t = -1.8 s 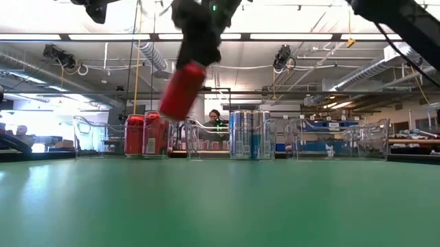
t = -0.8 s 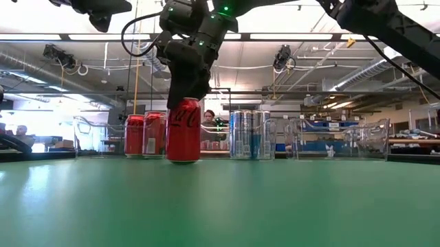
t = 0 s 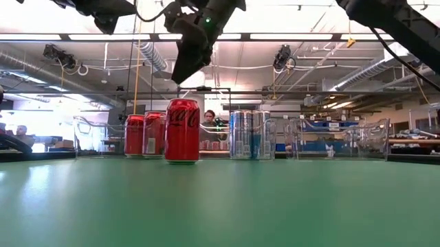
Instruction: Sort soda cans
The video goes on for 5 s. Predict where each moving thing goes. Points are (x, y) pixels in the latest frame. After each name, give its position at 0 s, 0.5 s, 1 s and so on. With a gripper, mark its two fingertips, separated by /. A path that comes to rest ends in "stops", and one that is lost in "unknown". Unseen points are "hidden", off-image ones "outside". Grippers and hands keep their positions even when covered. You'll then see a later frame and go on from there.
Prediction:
robot's left gripper: (136, 10)/(136, 10) (137, 4)/(137, 3) outside outside (167, 15)/(167, 15) (174, 57)/(173, 54) (181, 87)/(182, 79) (182, 110)/(183, 103) (179, 108)/(180, 101) (179, 99)/(180, 91) (179, 100)/(181, 90)
robot's right gripper: (173, 78)/(176, 81) (165, 78)/(165, 78) (143, 72)/(143, 72) (172, 54)/(172, 54) (229, 50)/(229, 50) (229, 54)/(229, 54) (230, 55)/(230, 55) stops

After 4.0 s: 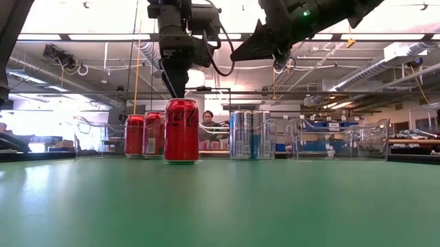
robot's left gripper: (179, 108)/(180, 101) (179, 99)/(180, 91) (179, 100)/(181, 90) (178, 107)/(181, 98) (177, 105)/(179, 94) (173, 110)/(174, 97) (176, 106)/(176, 95) (180, 77)/(179, 73) (163, 75)/(163, 75) (174, 69)/(171, 59) (170, 94)/(172, 73)
robot's right gripper: (232, 58)/(232, 58) (231, 58)/(231, 58) (231, 58)/(231, 58) (235, 65)/(235, 65) (235, 65)/(235, 65) (235, 65)/(235, 65) (216, 78)/(216, 78) (209, 94)/(209, 94) (202, 108)/(202, 108) stops

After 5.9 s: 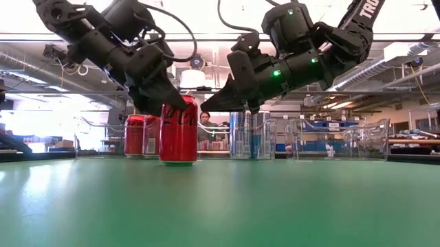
red Coca-Cola can: (179, 130) (174, 119) (149, 100) (127, 101) (131, 115) (135, 129) (134, 131) (133, 133) stops
robot's left gripper: (181, 120)/(186, 108) (181, 112)/(188, 103) (148, 80)/(160, 73) (118, 88)/(136, 87) (126, 109)/(143, 108) (131, 116)/(148, 116) (128, 117)/(149, 116) (139, 97)/(151, 95) (164, 58)/(164, 57) (162, 55)/(162, 54) (164, 35)/(164, 34)
robot's right gripper: (202, 107)/(202, 107) (203, 109)/(203, 109) (203, 109)/(203, 109) (203, 109)/(203, 109) (203, 109)/(203, 109) (203, 109)/(203, 109) (203, 109)/(203, 109) (203, 109)/(203, 109) (202, 101)/(202, 101) (201, 99)/(201, 99) (198, 87)/(198, 87)

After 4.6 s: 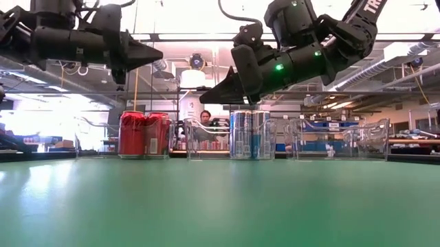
slim white can: hidden hidden hidden hidden hidden hidden hidden hidden hidden (353, 77) (324, 86)
robot's left gripper: (163, 55)/(163, 54) (165, 42)/(165, 41) (165, 59)/(165, 59) (165, 65)/(165, 65) (164, 72)/(164, 71) (164, 72)/(164, 72) (163, 75)/(163, 75) (163, 76)/(163, 76) stops
robot's right gripper: (201, 99)/(201, 99) (199, 88)/(199, 88) (247, 67)/(247, 67) (322, 39)/(322, 41) outside outside outside outside outside (337, 45)/(341, 53) (317, 66)/(323, 66)

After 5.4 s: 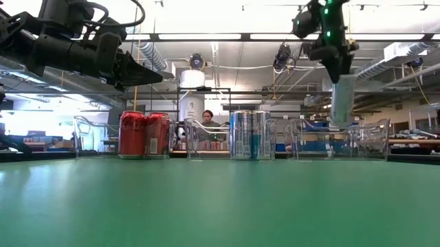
slim white can: (342, 101) (349, 121) (350, 129) (345, 131) (340, 133) stops
robot's right gripper: (335, 83)/(342, 80) (337, 107)/(343, 104) (337, 113)/(343, 110) (332, 114)/(340, 112) (323, 116)/(332, 115) (327, 119)/(337, 116) (324, 110)/(334, 107) (326, 115)/(335, 113) (317, 97)/(325, 97) (328, 101)/(339, 100) (328, 116)/(338, 115)

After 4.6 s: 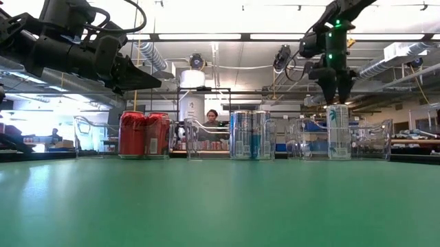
robot's right gripper: (328, 105)/(340, 104) (329, 116)/(338, 114) (332, 115)/(343, 113) (328, 115)/(342, 112) (325, 114)/(338, 112) (324, 118)/(338, 116) (326, 119)/(340, 116) (323, 120)/(340, 116) (320, 119)/(337, 115) (303, 101)/(318, 97) (295, 69)/(299, 75)

